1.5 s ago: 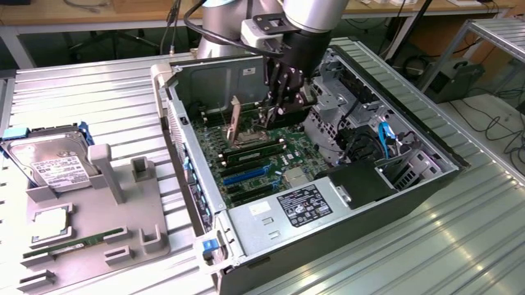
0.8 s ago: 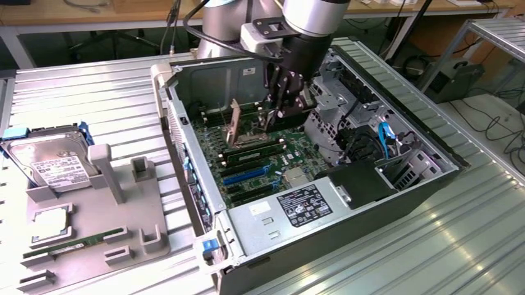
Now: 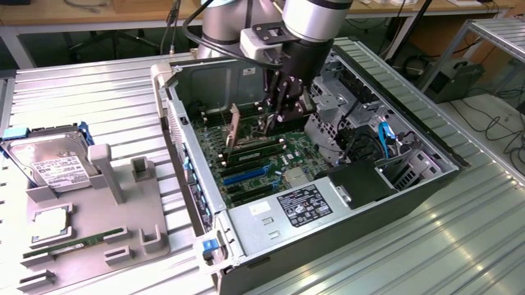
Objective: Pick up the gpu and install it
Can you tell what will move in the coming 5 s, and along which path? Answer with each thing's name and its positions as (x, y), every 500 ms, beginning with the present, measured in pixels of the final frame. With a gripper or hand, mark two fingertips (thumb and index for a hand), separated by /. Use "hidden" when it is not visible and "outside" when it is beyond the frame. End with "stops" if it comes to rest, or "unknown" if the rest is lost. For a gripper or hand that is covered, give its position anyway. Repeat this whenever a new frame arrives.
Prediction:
black graphics card with metal bracket: (271, 125) (270, 128) (269, 130) (268, 132) (267, 134) (266, 136) (264, 139) (263, 141) (262, 146) (253, 157) (248, 164)
gripper: (272, 119)/(276, 125) (272, 121)/(276, 128) (271, 123)/(275, 130) (271, 124)/(275, 131) (270, 126)/(274, 132) (268, 127)/(272, 134) (267, 129)/(271, 136) (267, 130)/(271, 137) (263, 136)/(267, 143) (251, 149)/(255, 156) (246, 159)/(250, 166)

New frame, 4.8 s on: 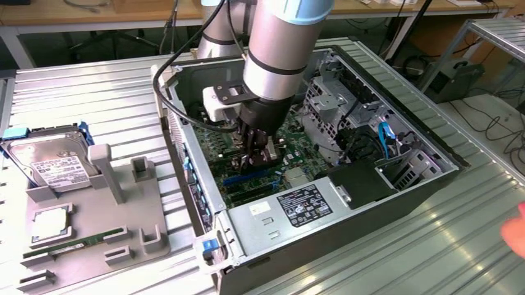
human hand: (520, 206)/(503, 230) (521, 210)/(508, 228) (522, 213)/(513, 226) (523, 216)/(517, 224) (522, 206)/(514, 219) (521, 204)/(513, 214) (522, 205)/(515, 214) (522, 209)/(514, 219) (522, 217)/(513, 228) (522, 225)/(512, 237) (523, 231)/(515, 241)

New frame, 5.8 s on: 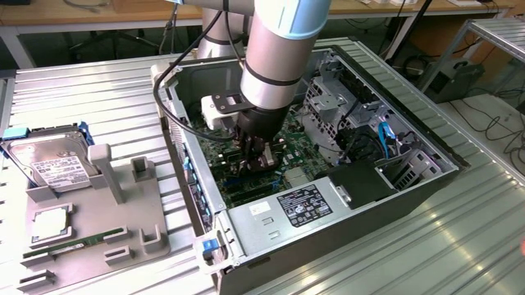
gripper: (245, 164)/(248, 171) (245, 164)/(248, 171) (243, 160)/(250, 173) (244, 154)/(250, 167) (244, 147)/(250, 160) (245, 147)/(249, 154) (254, 148)/(254, 149) (260, 147)/(260, 147) stops

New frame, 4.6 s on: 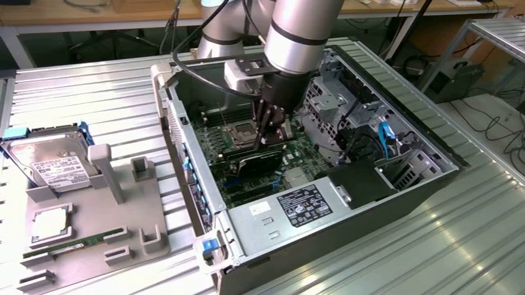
gripper: (261, 147)/(261, 147) (258, 148)/(259, 148) (250, 150)/(250, 150) (243, 153)/(243, 153) (240, 157)/(240, 157) (237, 160)/(237, 160) stops

